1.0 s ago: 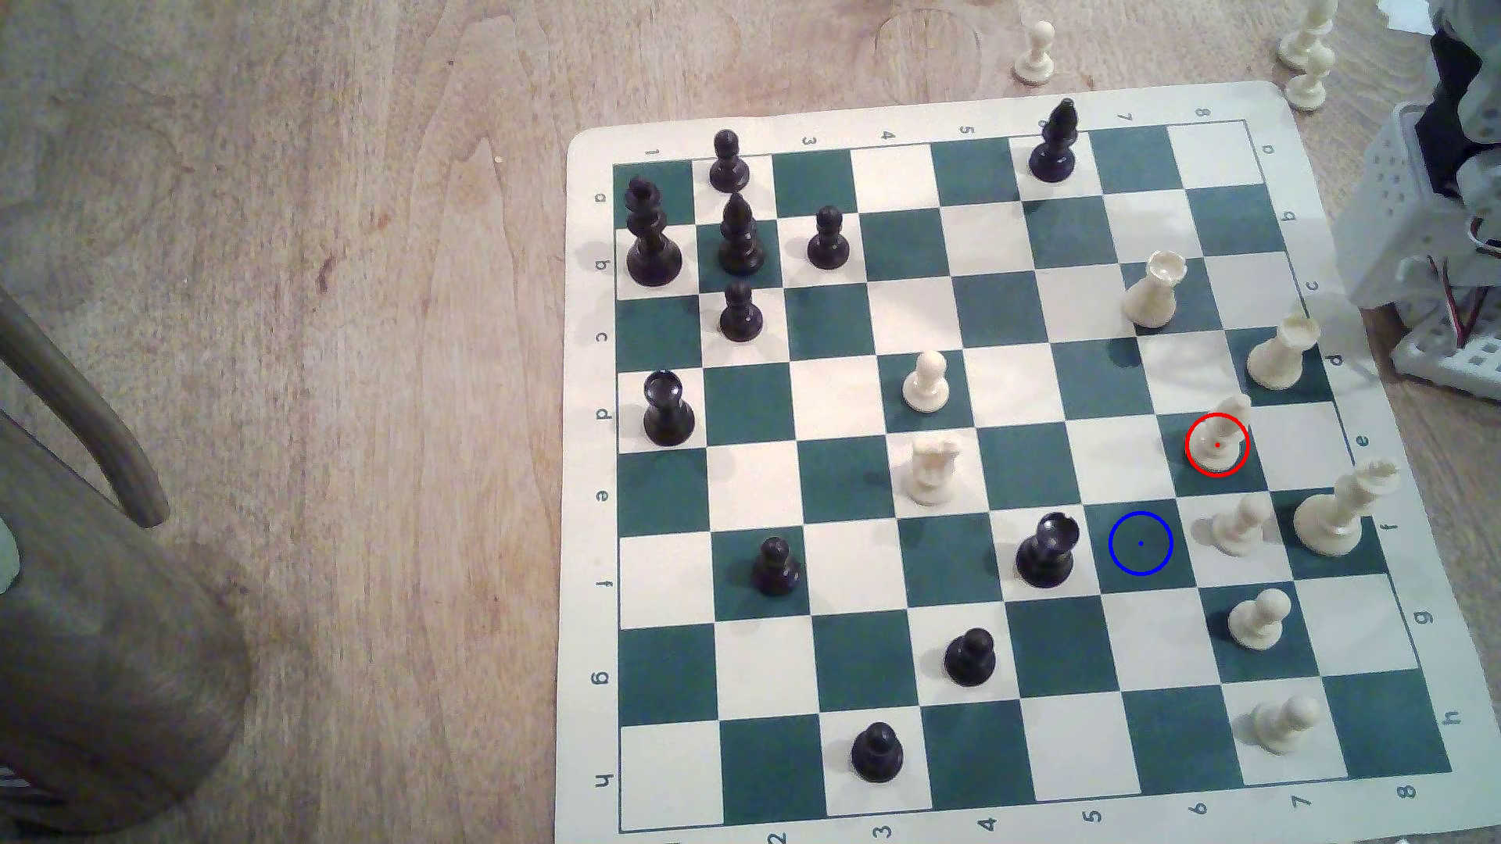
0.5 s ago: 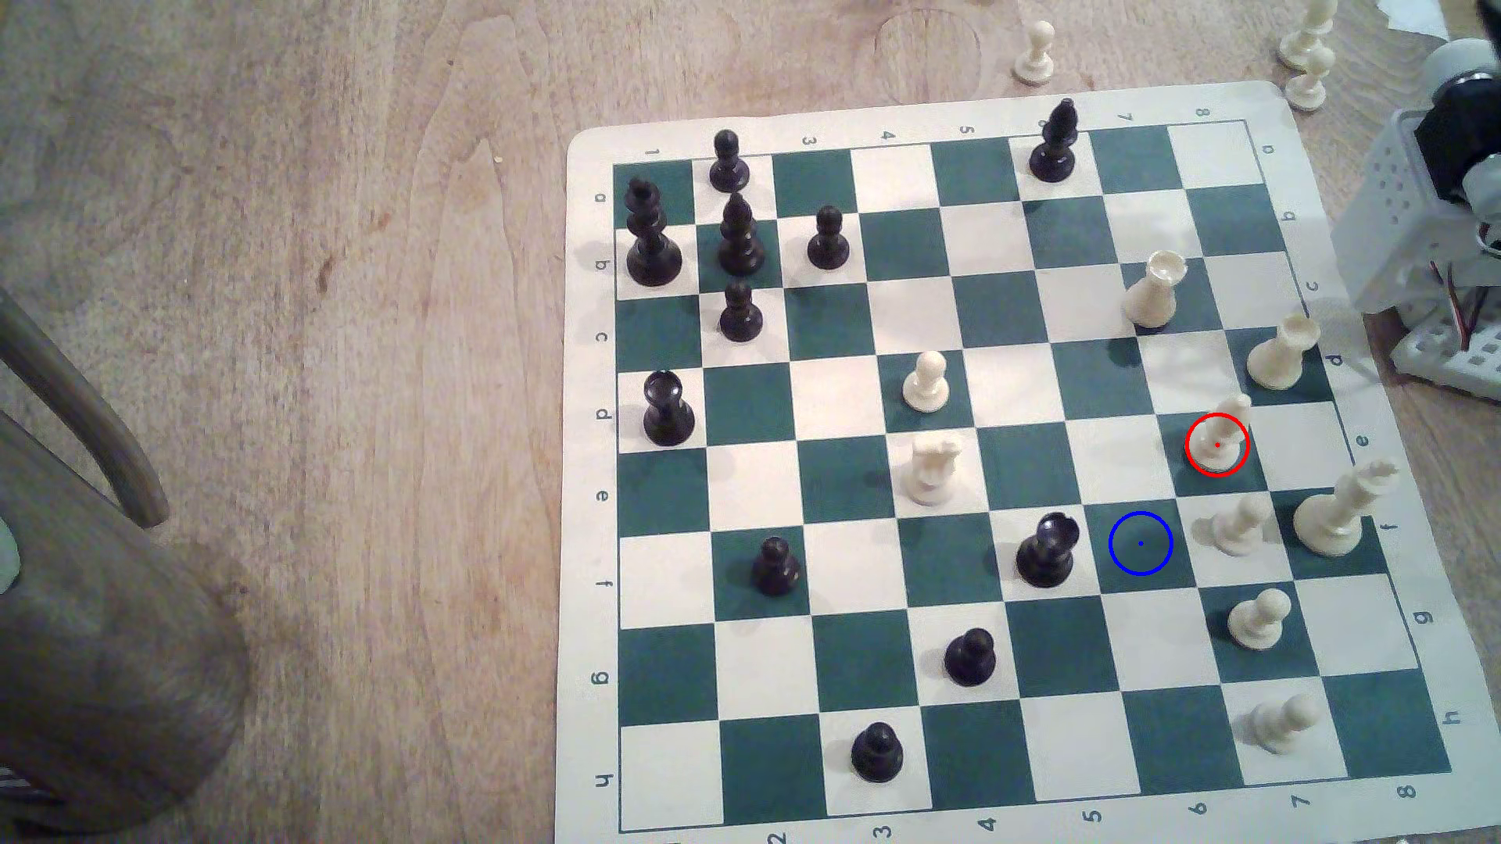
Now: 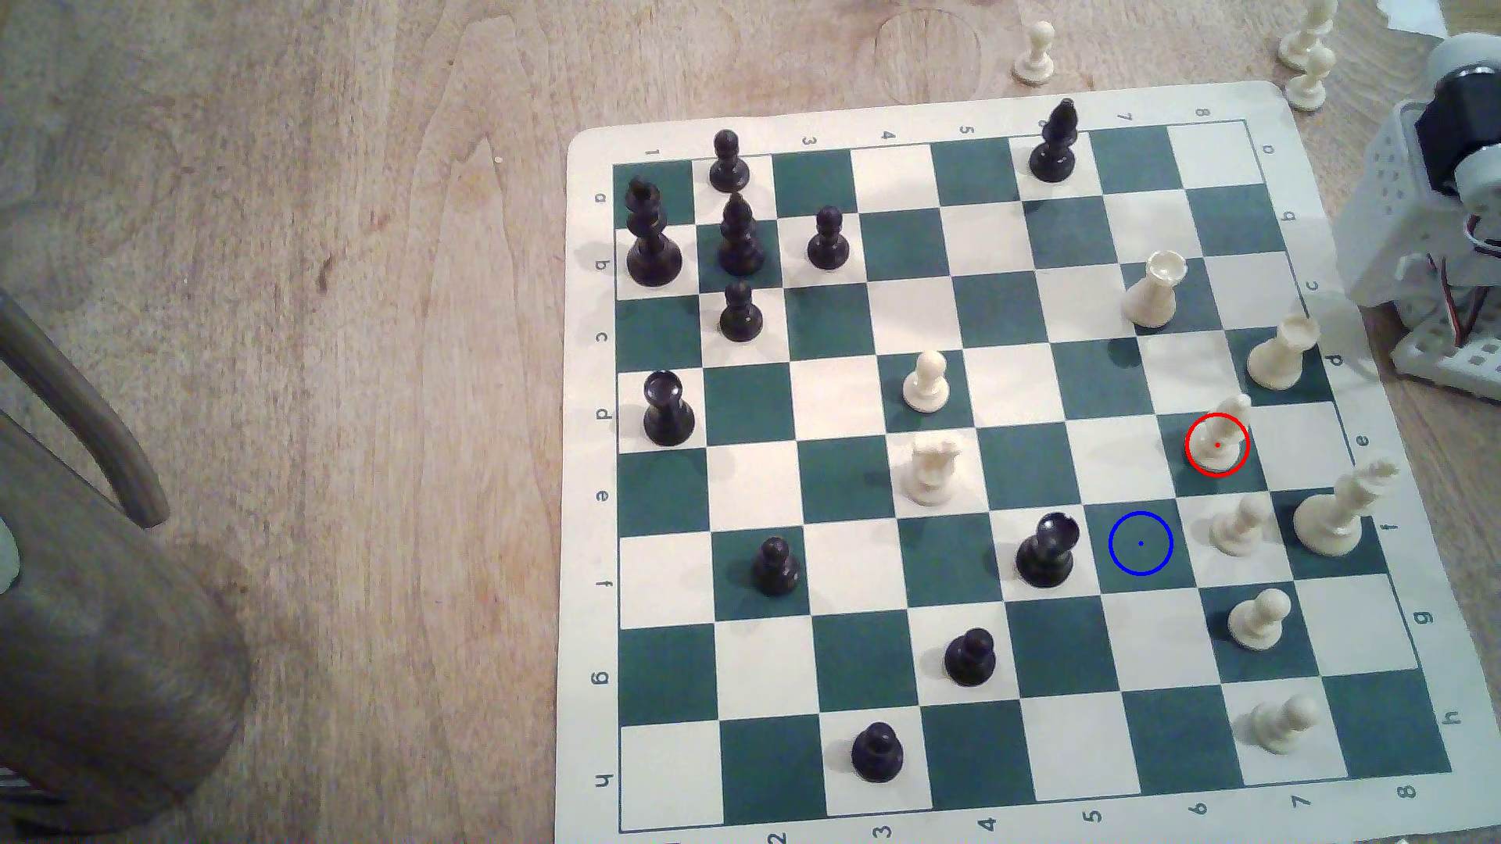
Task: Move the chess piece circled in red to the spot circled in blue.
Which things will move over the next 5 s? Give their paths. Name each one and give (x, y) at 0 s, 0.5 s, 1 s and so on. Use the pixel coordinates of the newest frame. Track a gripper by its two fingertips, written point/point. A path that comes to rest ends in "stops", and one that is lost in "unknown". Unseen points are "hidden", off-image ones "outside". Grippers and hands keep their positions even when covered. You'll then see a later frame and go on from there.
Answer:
white chess bishop: (1220, 436) (1220, 436) (1220, 436) (1220, 436) (1220, 436) (1220, 436) (1220, 436) (1220, 434) (1223, 424) (1216, 413) (1169, 480)
gripper: outside outside (1166, 66)/(1167, 49) (1257, 296)/(1247, 258) (1246, 347)/(1233, 297) (1240, 398)/(1228, 350) (1242, 427)/(1229, 379) (1230, 447)/(1219, 404) (1232, 446)/(1227, 425) (1241, 411)/(1234, 389) (1191, 499)/(1183, 476)

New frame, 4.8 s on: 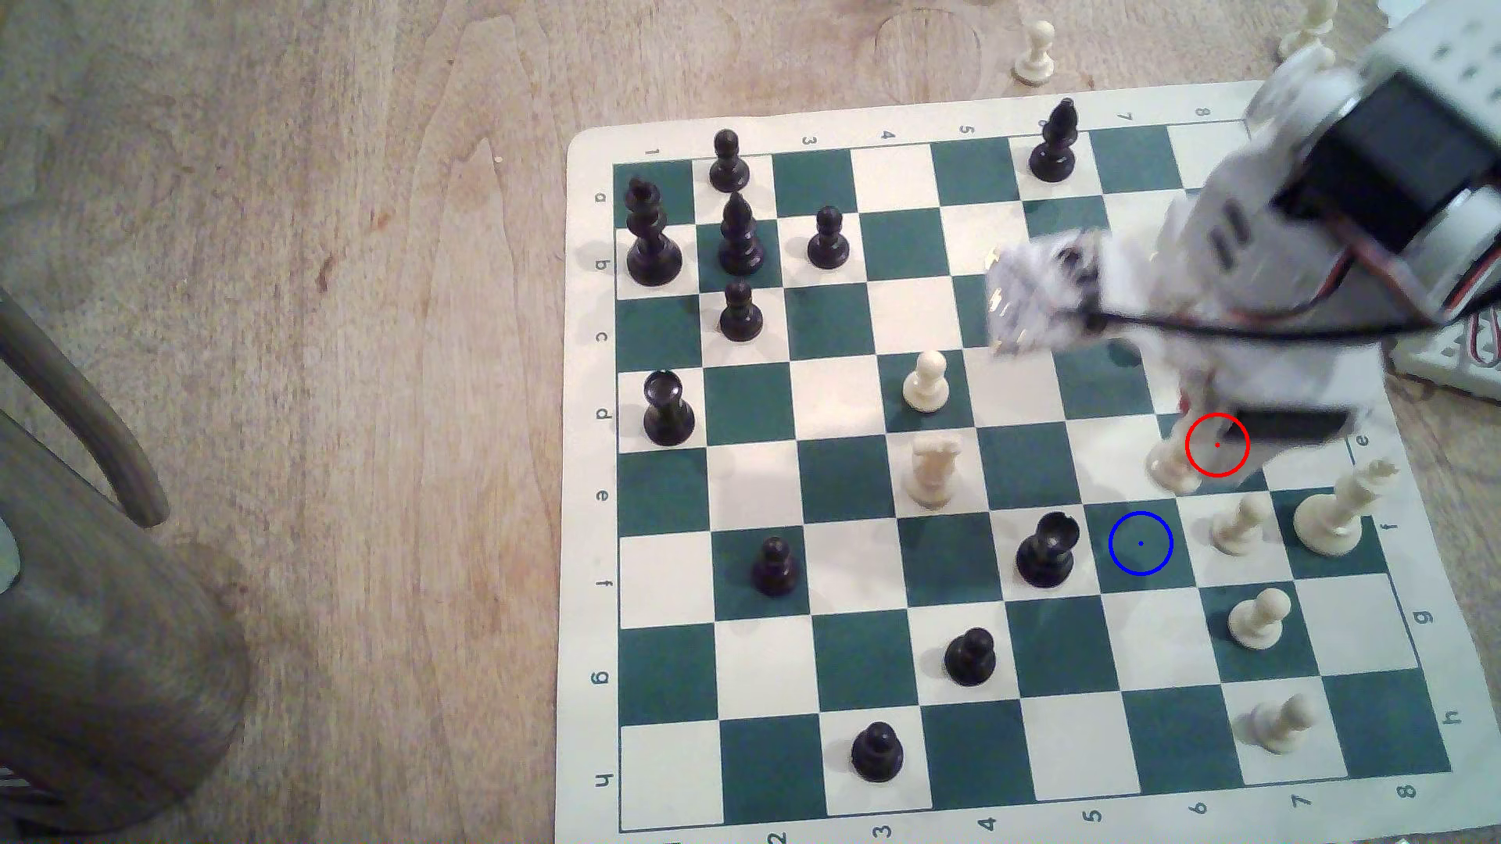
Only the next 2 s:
white chess bishop: (1184, 452) (1147, 520) (1146, 527) stops
gripper: (1207, 460)/(1199, 437) (1173, 523)/(1165, 500) (1166, 544)/(1158, 521) stops

